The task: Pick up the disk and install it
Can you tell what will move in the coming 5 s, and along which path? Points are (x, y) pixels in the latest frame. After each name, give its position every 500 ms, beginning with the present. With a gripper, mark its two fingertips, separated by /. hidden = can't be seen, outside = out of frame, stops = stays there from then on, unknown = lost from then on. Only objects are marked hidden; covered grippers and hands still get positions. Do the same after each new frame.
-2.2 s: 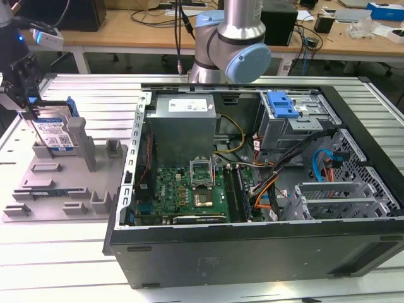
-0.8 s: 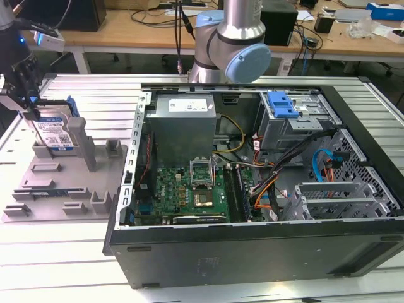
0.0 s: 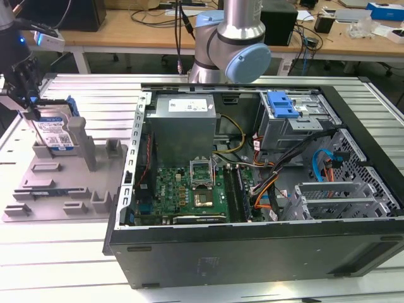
hard disk in blue caddy: (55, 128) (54, 126) (53, 125) (53, 123) (51, 119) (48, 113) (43, 102) (37, 91) (32, 79) (26, 67) (22, 58)
gripper: (37, 114)/(33, 123) (37, 114)/(33, 123) (37, 114)/(33, 123) (36, 112)/(31, 120) (32, 104)/(27, 113) (28, 96)/(22, 104) (22, 86)/(16, 94) (15, 74)/(9, 82) (9, 63)/(2, 70) (2, 50)/outside outside

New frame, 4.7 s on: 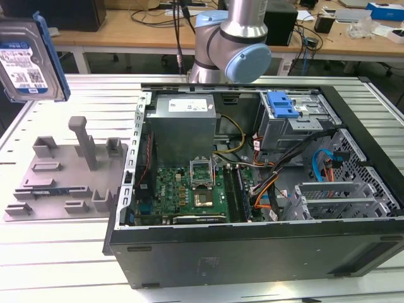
hard disk in blue caddy: (24, 62) (21, 55) (18, 48) (19, 47) (19, 46) (20, 45) (21, 46) (23, 48) (26, 49) (32, 50) (43, 50)
gripper: outside outside outside outside outside outside outside outside outside (6, 25)/outside (17, 25)/(10, 33)

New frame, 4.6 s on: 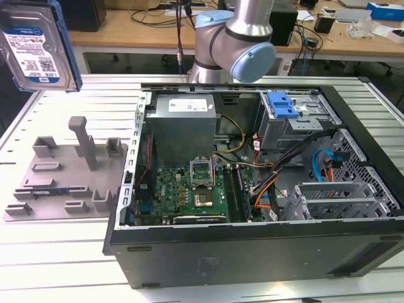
hard disk in blue caddy: (33, 50) (46, 50) (58, 51) (71, 51) (80, 51) (83, 51) (84, 53) (82, 57) (78, 63) (74, 70) (74, 77)
gripper: (7, 25)/outside (20, 25)/(13, 33) (31, 25)/(25, 33) (49, 26)/(43, 33) (59, 26)/(53, 34) (61, 26)/(55, 34) (61, 27)/(55, 34) (58, 30)/(52, 38) (53, 37)/(46, 45) (47, 43)/(41, 52) (46, 49)/(39, 59)

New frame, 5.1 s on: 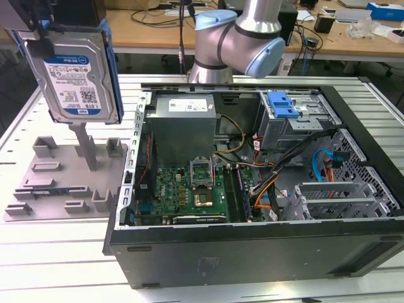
hard disk in blue caddy: (75, 78) (83, 84) (92, 89) (101, 92) (122, 97) (147, 103) (173, 108) (201, 112) (229, 116) (244, 118) (252, 119)
gripper: (47, 51)/(40, 61) (53, 56)/(46, 67) (65, 61)/(58, 72) (78, 64)/(72, 76) (96, 68)/(91, 80) (117, 72)/(113, 85) (142, 77)/(139, 91) (168, 83)/(167, 96) (202, 88)/(204, 102) (227, 90)/(231, 105) (247, 91)/(252, 106)

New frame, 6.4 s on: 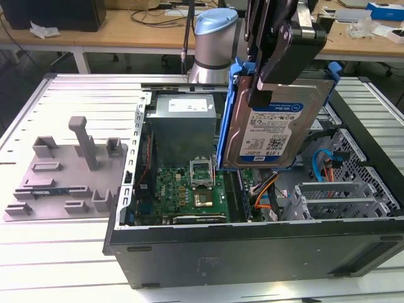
hard disk in blue caddy: (273, 121) (274, 122) (277, 123) (287, 125) (297, 127) (306, 129) (335, 132) (335, 132) (351, 133) (363, 133) (368, 133)
gripper: (247, 92)/(252, 106) (249, 94)/(253, 109) (249, 94)/(254, 110) (254, 95)/(259, 110) (264, 96)/(269, 112) (280, 99)/(287, 115) (296, 101)/(304, 117) (312, 102)/(321, 118) (331, 103)/(342, 119) (348, 103)/(360, 119) (359, 103)/(371, 119)

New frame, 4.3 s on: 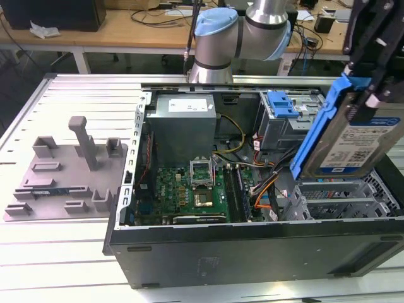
hard disk in blue caddy: (361, 133) (366, 133) (371, 134) (375, 134) (378, 134) (377, 134) (377, 134) (377, 135) (377, 136) (377, 138) (377, 141)
gripper: (343, 103)/(354, 119) (356, 103)/(368, 119) (360, 103)/(372, 120) (360, 103)/(372, 120) (359, 103)/(371, 119) (359, 104)/(371, 120) (359, 104)/(371, 120) (358, 105)/(370, 121) (358, 107)/(370, 123) (359, 108)/(371, 125) (360, 111)/(372, 128)

